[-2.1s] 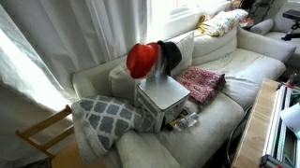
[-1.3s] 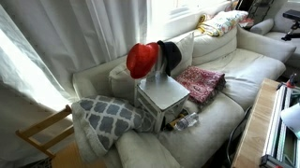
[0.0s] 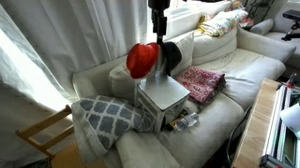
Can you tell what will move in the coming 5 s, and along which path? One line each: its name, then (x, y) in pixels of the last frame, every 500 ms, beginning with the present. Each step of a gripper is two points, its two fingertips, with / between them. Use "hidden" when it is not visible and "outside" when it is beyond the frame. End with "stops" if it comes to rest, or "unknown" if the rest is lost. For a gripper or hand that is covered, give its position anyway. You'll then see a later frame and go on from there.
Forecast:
red sequined hat: (142, 60) (142, 60) (142, 60) (142, 60) (142, 60) (142, 60) (140, 60) (138, 53) (139, 45) (152, 54) (165, 64)
gripper: (155, 32)/(160, 43) (150, 35)/(157, 46) (140, 43)/(150, 53) (137, 47)/(147, 57) (134, 49)/(143, 58) (134, 56)/(139, 61) (134, 59)/(135, 59) (131, 49)/(132, 50) (132, 39)/(132, 39) (155, 53)/(156, 53) (163, 60)/(164, 61)

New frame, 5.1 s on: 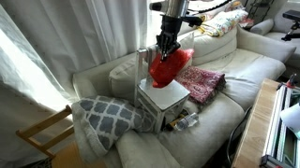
red sequined hat: (169, 67) (167, 74) (165, 82) (162, 83) (164, 85) (163, 86) stops
gripper: (163, 60)/(164, 60) (158, 67)/(159, 67) (162, 76)/(162, 76) (160, 77)/(161, 77) (161, 80)/(162, 81) (165, 84)/(165, 85) (167, 84)/(169, 86) (163, 79)/(170, 87) (170, 75)/(182, 85) (171, 56)/(185, 66) (169, 53)/(183, 62)

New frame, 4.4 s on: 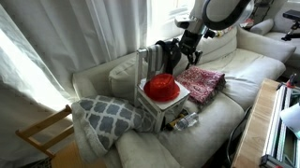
black hat: (171, 56) (171, 56) (171, 56) (171, 56) (170, 55) (171, 53) (173, 50) (184, 44) (188, 48) (184, 56) (179, 60)
gripper: (172, 60)/(186, 69) (169, 54)/(183, 63) (177, 43)/(186, 53) (178, 42)/(183, 50) (176, 46)/(179, 52) (177, 47)/(178, 49) (179, 42)/(180, 43) (196, 31)/(196, 32) (199, 37)/(199, 38) (193, 46)/(193, 47) (189, 49)/(189, 50)

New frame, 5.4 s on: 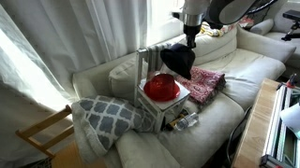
black hat: (179, 60) (176, 67) (170, 71) (165, 76) (163, 81) (162, 85) stops
gripper: (188, 49)/(189, 50) (185, 55)/(185, 56) (179, 64)/(180, 65) (174, 68)/(174, 69) (171, 74)/(171, 75) (168, 78)/(169, 81) (165, 74)/(168, 85) (164, 66)/(165, 78) (155, 75)/(157, 88) (149, 88)/(151, 101) (150, 92)/(150, 105)

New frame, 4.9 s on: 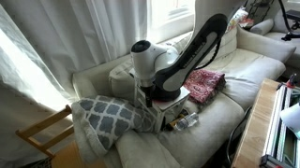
red sequined hat: (162, 88) (162, 88) (161, 89) (161, 89) (161, 89) (159, 86) (158, 83) (168, 79) (175, 78) (179, 76) (185, 73)
black hat: (162, 87) (162, 87) (162, 87) (162, 87) (161, 87) (159, 85) (159, 82) (169, 77) (176, 76) (180, 75) (187, 71)
gripper: (149, 93)/(150, 106) (151, 92)/(150, 105) (152, 94)/(151, 107) (153, 99)/(151, 109) (152, 102)/(151, 105) (149, 102)/(149, 102) (150, 92)/(150, 92) (166, 86)/(166, 87) (174, 83)/(174, 84) (175, 78)/(175, 78) (183, 63)/(183, 63)

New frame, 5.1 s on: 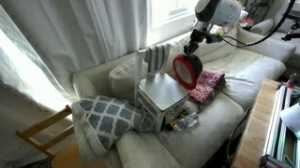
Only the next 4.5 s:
black hat: (189, 70) (189, 70) (194, 70) (192, 70) (185, 72) (186, 75) (189, 76) (191, 77) (190, 76) (187, 75)
gripper: (185, 60)/(185, 60) (185, 60)/(185, 60) (189, 60)/(188, 60) (185, 59)/(185, 59) (179, 59)/(178, 58) (185, 66)/(185, 65) (190, 64)/(190, 64) (198, 64)/(197, 64) (207, 62)/(205, 64) (212, 51)/(207, 57)

